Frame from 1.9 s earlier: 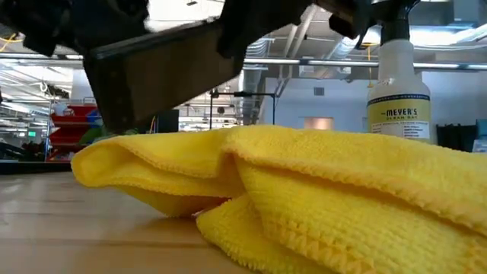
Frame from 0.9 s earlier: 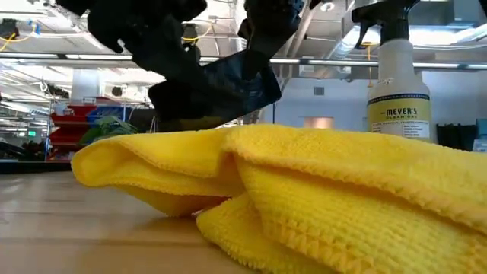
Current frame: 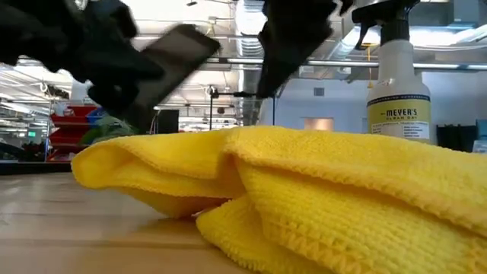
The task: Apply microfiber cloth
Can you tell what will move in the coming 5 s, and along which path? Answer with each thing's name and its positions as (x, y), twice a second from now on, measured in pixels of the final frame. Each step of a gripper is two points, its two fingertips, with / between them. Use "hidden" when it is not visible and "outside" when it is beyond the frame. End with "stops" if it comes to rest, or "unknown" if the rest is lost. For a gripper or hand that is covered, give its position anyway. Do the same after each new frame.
black smartphone: (164, 76) (147, 58) (131, 41) (114, 23) (148, 53) (138, 72) (135, 61) (134, 63) (140, 65) (136, 62) (143, 57)
yellow microfiber cloth: (308, 194) (308, 194) (308, 194) (308, 194) (308, 194) (308, 194) (308, 194) (308, 194) (308, 194) (267, 143) (190, 65)
left gripper: (164, 73)/(152, 84) (152, 52)/(145, 66) (140, 31)/(137, 48) (128, 11)/(129, 30) (124, 18)/(139, 44) (126, 52)/(138, 68) (133, 57)/(133, 67) (133, 58)/(129, 65) (139, 61)/(132, 66) (136, 56)/(131, 62) (142, 48)/(135, 55)
right gripper: (259, 97)/(271, 93) (232, 65)/(247, 62) (205, 32)/(222, 31) (179, 0)/(198, 0) (133, 0)/(179, 6) (140, 28)/(160, 34) (139, 17)/(156, 26) (158, 36)/(176, 44) (217, 116)/(247, 107) (200, 126)/(221, 119) (167, 19)/(183, 21)

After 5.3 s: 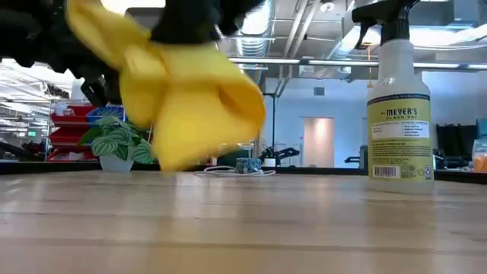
black smartphone: (150, 56) (150, 50) (148, 49) (148, 47) (150, 45) (152, 43) (178, 44) (206, 46) (216, 48) stops
yellow microfiber cloth: (175, 88) (197, 109) (208, 137) (214, 172) (207, 172) (201, 173) (199, 175) (201, 178) (197, 179) (190, 179) (183, 179)
left gripper: (146, 42)/(139, 49) (147, 31)/(142, 39) (144, 45)/(138, 51) (145, 43)/(139, 50) (144, 38)/(140, 46) (143, 34)/(141, 43) (141, 62)/(155, 66) (151, 144)/(169, 128) (156, 161)/(171, 131) (158, 133)/(165, 97) (161, 106)/(158, 62)
right gripper: (152, 42)/(169, 47) (159, 74)/(175, 76) (159, 100)/(177, 101) (161, 122)/(179, 121) (156, 74)/(175, 72) (151, 25)/(171, 23) (171, 10)/(189, 8) (194, 15)/(207, 13) (202, 17)/(213, 16) (198, 17)/(212, 16) (195, 17)/(210, 17)

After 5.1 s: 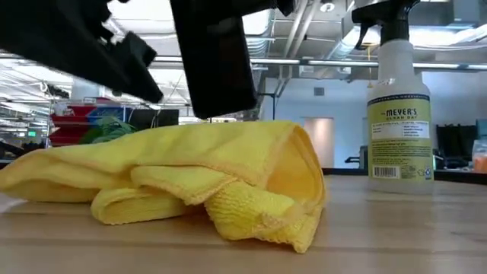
black smartphone: (213, 49) (203, 56) (163, 51) (160, 60) (153, 73) (145, 86) (148, 71) (151, 63) (153, 61) (155, 61) (158, 61)
yellow microfiber cloth: (181, 179) (181, 179) (181, 179) (181, 179) (182, 178) (183, 177) (180, 100) (173, 82) (172, 88) (185, 71) (197, 53)
left gripper: (161, 100)/(157, 55) (114, 0)/(141, 20) (147, 4)/(142, 16) (150, 17)/(145, 27) (148, 39)/(142, 46) (145, 60)/(139, 65) (145, 47)/(139, 53) (148, 39)/(142, 46) (151, 36)/(145, 43) stops
right gripper: (194, 17)/(209, 17) (189, 14)/(203, 13) (154, 6)/(172, 5) (151, 26)/(171, 26) (146, 102)/(166, 101) (142, 178)/(161, 177) (143, 89)/(160, 91) (142, 68)/(158, 70) (145, 75)/(162, 77) (159, 58)/(175, 59) (172, 40)/(188, 42)

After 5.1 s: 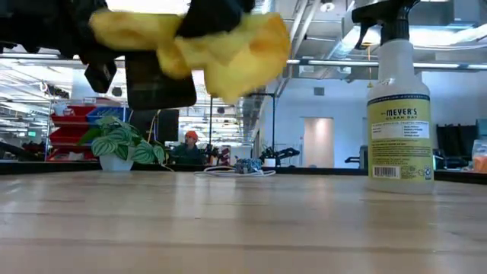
black smartphone: (158, 61) (150, 69) (146, 75) (150, 78) (155, 70) (157, 55) (154, 73) (144, 118) (131, 153) (120, 164) (115, 174)
yellow microfiber cloth: (199, 49) (204, 33) (203, 27) (192, 36) (187, 52) (185, 86) (262, 144) (340, 163) (384, 167) (387, 166) (400, 167)
left gripper: (151, 35)/(145, 42) (146, 43)/(140, 49) (144, 49)/(138, 55) (145, 53)/(139, 59) (148, 46)/(142, 52) (154, 30)/(147, 37) (158, 47)/(150, 53) (153, 95)/(143, 102) (146, 134)/(133, 145) (136, 151)/(123, 166) (126, 166)/(117, 177)
right gripper: (175, 37)/(190, 38) (181, 26)/(195, 29) (179, 22)/(193, 26) (166, 29)/(181, 32) (159, 42)/(175, 44) (154, 72)/(170, 74) (208, 132)/(225, 132) (280, 155)/(296, 154) (323, 162)/(339, 161) (325, 162)/(342, 160) (342, 164)/(359, 163)

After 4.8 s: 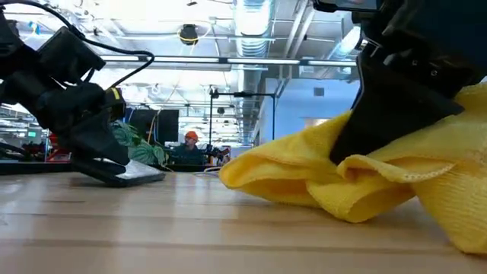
black smartphone: (118, 172) (110, 177) (104, 180) (99, 180) stops
yellow microfiber cloth: (392, 166) (411, 168) (417, 172) (415, 177) stops
left gripper: (128, 162)/(119, 177) (123, 172)/(115, 178) (126, 151)/(116, 153) (133, 111)/(120, 110) (118, 54)/(116, 63) (93, 0)/(122, 31) (114, 0)/(138, 27) (127, 27)/(145, 54) (127, 38)/(147, 59) (138, 89)/(145, 104) (139, 107)/(142, 122)
right gripper: (332, 163)/(348, 161) (358, 167)/(375, 165) (384, 128)/(409, 120) (410, 60)/(448, 42) (457, 0)/(472, 3) (468, 0)/(436, 11) (464, 8)/(427, 59) (439, 2)/(411, 44) (417, 24)/(399, 55) (407, 52)/(402, 72) (407, 50)/(402, 72)

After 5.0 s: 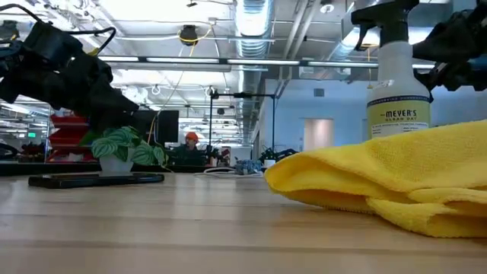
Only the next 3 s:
left gripper: (139, 107)/(142, 122) (115, 60)/(133, 77) (114, 50)/(132, 63) stops

